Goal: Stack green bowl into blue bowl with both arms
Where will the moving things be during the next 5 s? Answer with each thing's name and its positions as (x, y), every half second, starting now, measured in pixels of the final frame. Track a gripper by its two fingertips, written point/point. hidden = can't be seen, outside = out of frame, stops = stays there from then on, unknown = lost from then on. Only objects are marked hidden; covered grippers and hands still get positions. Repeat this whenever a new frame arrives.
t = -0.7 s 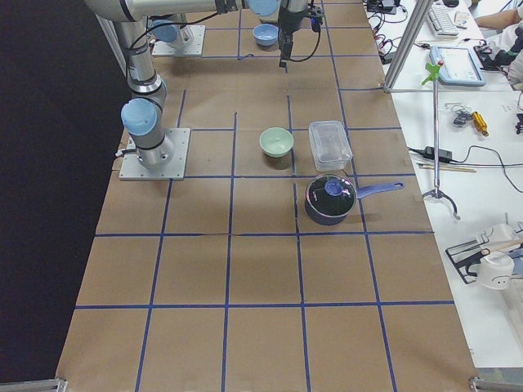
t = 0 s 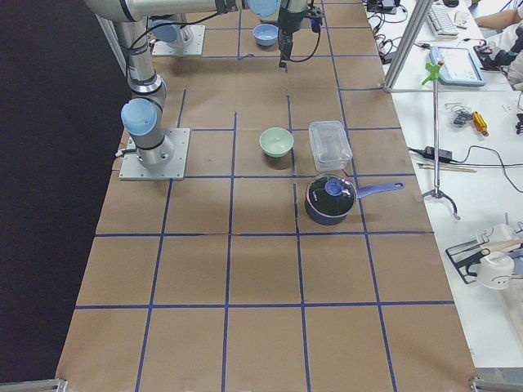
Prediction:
green bowl: (276, 142) (276, 142) (276, 142) (276, 142) (276, 142) (276, 142) (276, 142) (276, 142) (277, 140) (282, 117) (285, 108)
blue bowl: (266, 34) (266, 34) (266, 34) (266, 34) (266, 34) (266, 34) (270, 34) (280, 47) (290, 62) hidden (287, 83)
right gripper: (282, 67)/(284, 63) (282, 85)/(284, 80) (281, 103)/(284, 98) (277, 127)/(280, 122) (274, 149)/(278, 144) (274, 161)/(276, 154) (272, 165)/(275, 158) (275, 161)/(277, 156) (279, 154)/(281, 152) (284, 134)/(286, 130) (288, 125)/(290, 122)
left gripper: outside outside outside outside (267, 44)/(269, 40) (267, 43)/(269, 41) (270, 41)/(271, 39) (278, 54)/(279, 52) (286, 70)/(287, 68) (283, 84)/(284, 82) (284, 89)/(285, 86)

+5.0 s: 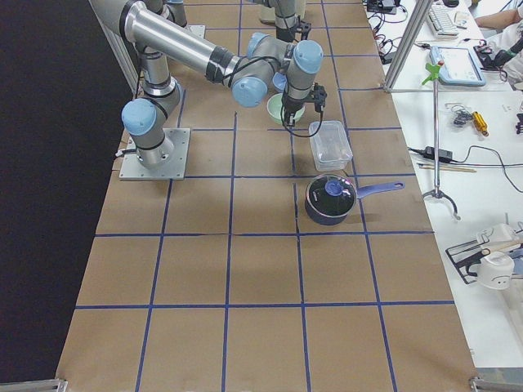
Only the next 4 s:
green bowl: (285, 108) (287, 94) (289, 81) (292, 68) (290, 73) (288, 80) stops
right gripper: (288, 125)/(290, 122) (288, 109)/(290, 106) (288, 93)/(290, 91) (288, 78)/(290, 75) (287, 81)/(288, 78) (285, 87)/(286, 84) (285, 81)/(287, 78) (286, 73)/(288, 69) (287, 65)/(289, 61)

